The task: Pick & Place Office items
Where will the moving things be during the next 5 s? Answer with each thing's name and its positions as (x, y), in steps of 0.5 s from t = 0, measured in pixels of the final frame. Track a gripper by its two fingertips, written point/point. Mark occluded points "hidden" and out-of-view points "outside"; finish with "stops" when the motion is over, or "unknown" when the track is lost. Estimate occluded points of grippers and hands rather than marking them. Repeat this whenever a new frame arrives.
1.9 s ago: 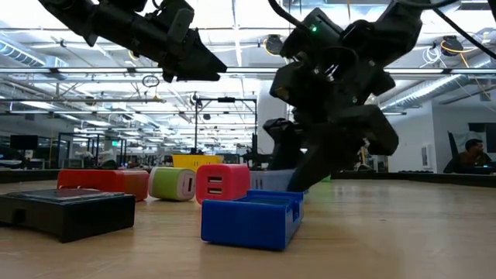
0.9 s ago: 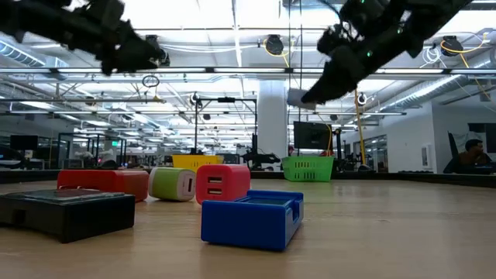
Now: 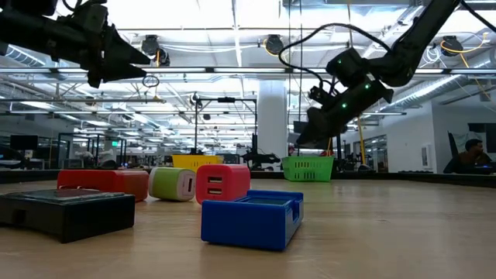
grey-blue USB charger: (298, 140) (302, 144) (305, 147) (309, 158) hidden hidden hidden hidden hidden hidden hidden
robot's left gripper: (148, 73)/(151, 61) (148, 72)/(151, 61) (147, 72)/(151, 61) (148, 72)/(151, 60) (147, 72)/(151, 60) (148, 72)/(151, 60) (148, 72)/(151, 60) (148, 70)/(152, 58) (150, 56)/(153, 38) (154, 58)/(157, 41) (159, 68)/(153, 46)
robot's right gripper: (300, 141)/(307, 141) (306, 145)/(313, 145) (306, 148)/(313, 148) (305, 158)/(313, 158) (305, 158)/(313, 157) (295, 130)/(304, 130) (303, 52)/(295, 69) outside/(327, 23) outside/(342, 5) (286, 87)/(279, 99) (276, 88)/(267, 96)

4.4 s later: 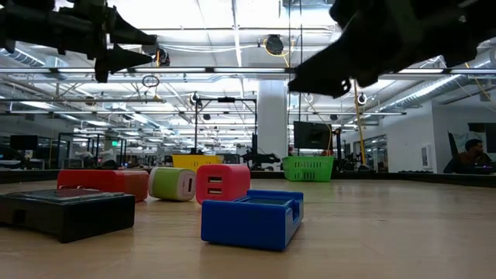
red rectangular charger: (103, 186) (103, 186) (103, 186) (104, 186) (101, 187) (92, 187) (107, 183) (119, 180) (164, 107) (210, 81) (222, 77)
green and white USB charger: (172, 184) (172, 184) (172, 184) (172, 184) (173, 184) (174, 184) (174, 184) (184, 184) stops
robot's left gripper: (153, 58)/(156, 41) (160, 63)/(156, 43) (137, 84)/(114, 58) (136, 157)/(107, 157) (131, 176)/(101, 177) (138, 147)/(93, 127) (122, 200)/(75, 211) (135, 196)/(110, 205) (177, 87)/(172, 94) (220, 75)/(220, 92) (230, 66)/(230, 82)
robot's right gripper: (295, 73)/(288, 87) (274, 111)/(265, 114) (290, 27)/(281, 43) (303, 28)/(293, 43) (302, 26)/(292, 42) (302, 26)/(292, 42) (302, 26)/(293, 42) (302, 27)/(292, 42) (284, 47)/(286, 59) (242, 59)/(247, 78) (220, 57)/(226, 78)

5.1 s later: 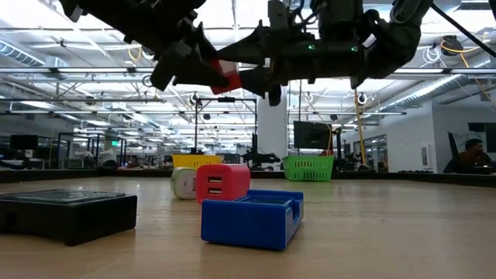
red rectangular charger: (223, 76) (224, 75) (252, 78) (281, 89) (300, 116) (301, 143) (298, 146) (301, 150) hidden hidden hidden
robot's left gripper: (230, 66)/(231, 82) (229, 62)/(232, 77) (201, 23)/(193, 18) (151, 49)/(146, 36) (139, 69)/(140, 54) (139, 73)/(140, 60) (139, 73)/(140, 60) (139, 72)/(140, 59) (139, 71)/(140, 54) (141, 67)/(135, 41) (152, 83)/(137, 47)
robot's right gripper: (219, 57)/(224, 77) (219, 71)/(222, 80) (239, 63)/(241, 70) (276, 83)/(280, 86) (303, 121)/(308, 122) (294, 144)/(299, 144) (293, 148)/(299, 149) (296, 149)/(303, 150) (287, 144)/(298, 147) (290, 43)/(284, 59) (333, 14)/(319, 34)

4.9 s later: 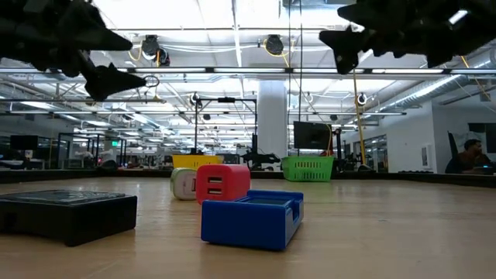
green and white USB charger: (188, 184) (188, 184) (189, 184) (191, 184) (205, 163) (223, 115) (229, 112) (234, 108) (244, 107) (254, 106) (266, 109)
robot's left gripper: (147, 81)/(132, 45) (189, 121)/(180, 105) (198, 179)/(189, 189) (200, 180)/(197, 185) (212, 154)/(212, 163) (230, 103)/(227, 120) (238, 96)/(235, 115) (240, 96)/(238, 114) (241, 94)/(240, 111) (234, 65)/(242, 81) (190, 64)/(194, 63)
robot's right gripper: (334, 12)/(317, 33) (335, 12)/(322, 31) (335, 11)/(322, 30) (335, 12)/(322, 30) (329, 28)/(319, 45) (302, 92)/(305, 102) (255, 97)/(259, 115) (234, 91)/(236, 110) (236, 100)/(236, 109) (243, 97)/(242, 106) (269, 107)/(271, 113)

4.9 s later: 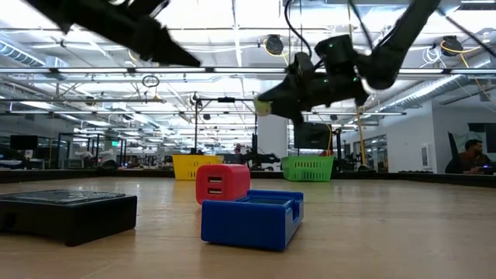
green and white USB charger: (263, 105) (278, 122) (293, 139) (308, 157) hidden hidden hidden hidden hidden hidden hidden
pink dual-port USB charger: (222, 184) (222, 184) (222, 184) (222, 184) (222, 184) (222, 184) (224, 183) (231, 178) (239, 172) (245, 128) (251, 96)
robot's left gripper: (201, 63)/(203, 63) (163, 68)/(170, 65) (164, 68)/(169, 60) (164, 72)/(169, 54) (174, 73)/(169, 51) (228, 88)/(218, 63) (246, 156)/(233, 156) (244, 168)/(231, 179) (251, 157)/(244, 172) (253, 106)/(250, 125) (257, 82)/(257, 98)
robot's right gripper: (260, 100)/(261, 107) (304, 137)/(310, 138) (315, 152)/(321, 151) (308, 148)/(322, 147) (303, 58)/(305, 79) (320, 8)/(310, 37) (323, 9)/(311, 37) (323, 13)/(312, 41) (315, 33)/(312, 57) (276, 79)/(281, 100) (257, 78)/(260, 104)

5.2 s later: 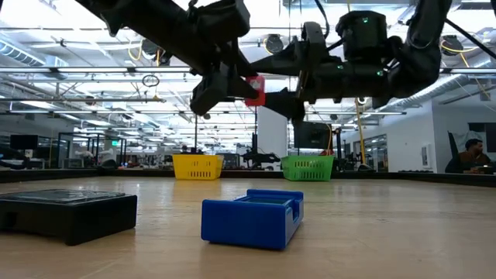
pink dual-port USB charger: (254, 91) (258, 84) (271, 84) (284, 84) (298, 84) (314, 119) (313, 138) (313, 149) (314, 157) stops
robot's left gripper: (259, 78)/(260, 93) (261, 69)/(263, 84) (259, 59)/(268, 75) (231, 42)/(220, 37) (178, 58)/(162, 43) (153, 74)/(138, 56) (152, 75)/(142, 55) (152, 75)/(142, 53) (152, 79)/(142, 51) (152, 80)/(142, 53) (150, 80)/(137, 49)
robot's right gripper: (251, 70)/(252, 98) (248, 75)/(248, 90) (249, 75)/(248, 90) (252, 75)/(252, 90) (287, 85)/(292, 91) (306, 121)/(314, 121) (306, 142)/(313, 142) (308, 157)/(315, 156) (306, 155)/(316, 154) (284, 94)/(289, 101) (294, 14)/(284, 36)

